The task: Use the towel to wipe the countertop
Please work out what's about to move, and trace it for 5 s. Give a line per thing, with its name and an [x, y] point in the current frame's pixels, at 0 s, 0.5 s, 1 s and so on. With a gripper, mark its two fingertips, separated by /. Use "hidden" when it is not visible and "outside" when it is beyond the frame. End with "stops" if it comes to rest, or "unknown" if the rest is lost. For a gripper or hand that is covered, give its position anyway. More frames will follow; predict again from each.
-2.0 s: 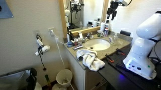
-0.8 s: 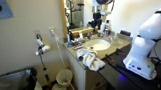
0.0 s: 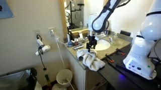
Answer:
white towel: [90, 59] [91, 60] [90, 57] [88, 55] [84, 57] [87, 58] [88, 56] [88, 55] [86, 57] [89, 58] [97, 54]
gripper: [94, 49]/[89, 52] [93, 56]/[89, 59] [90, 56]/[89, 58] [88, 53]/[87, 54] [82, 55]/[81, 56] [86, 57]/[85, 58] [95, 52]/[94, 53] [88, 51]/[87, 52] [80, 56]/[79, 56] [88, 56]/[87, 56] [98, 52]/[97, 53]

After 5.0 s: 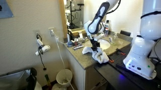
white towel: [97, 54] [98, 53] [105, 52] [108, 50] [107, 51] [105, 52] [106, 52] [106, 52] [97, 53] [89, 54] [89, 55]
gripper: [98, 52]/[97, 53] [100, 50]/[99, 51] [110, 50]/[109, 51] [114, 46]/[112, 47] [114, 46]/[113, 48] [107, 50]/[105, 51] [111, 50]/[110, 51] [110, 50]/[109, 51] [98, 49]/[97, 50] [85, 49]/[84, 49] [88, 54]/[87, 55]

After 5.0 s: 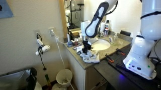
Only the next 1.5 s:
gripper: [88, 54]/[87, 55] [88, 52]/[85, 55] [85, 45]/[80, 48] [83, 29]/[78, 31]

